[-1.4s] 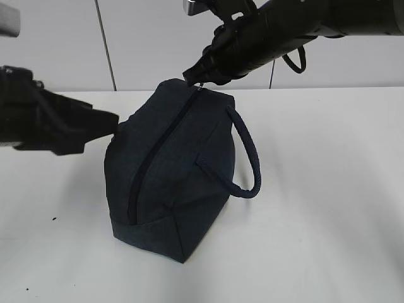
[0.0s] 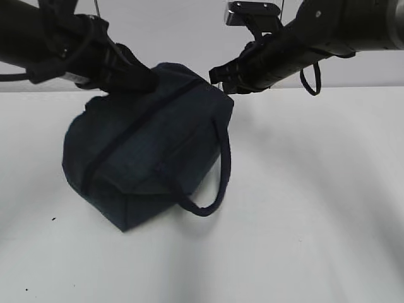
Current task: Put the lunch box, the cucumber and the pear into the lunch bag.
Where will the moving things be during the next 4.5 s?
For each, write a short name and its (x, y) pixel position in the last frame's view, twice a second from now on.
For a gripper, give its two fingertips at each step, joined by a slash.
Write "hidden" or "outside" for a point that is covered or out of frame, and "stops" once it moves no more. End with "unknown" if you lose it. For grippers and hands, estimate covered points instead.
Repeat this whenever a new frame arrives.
dark blue lunch bag: (146, 144) (138, 149) (140, 160) stops
robot's left gripper: (158, 83)/(158, 83) (148, 96)/(150, 96) (128, 88)/(147, 93) (4, 106)/(31, 110) outside outside stops
robot's right gripper: (229, 88)/(229, 88) (230, 102)/(235, 102) (218, 70)/(245, 67) (236, 86)/(265, 83) (338, 227)/(371, 210) outside outside stops

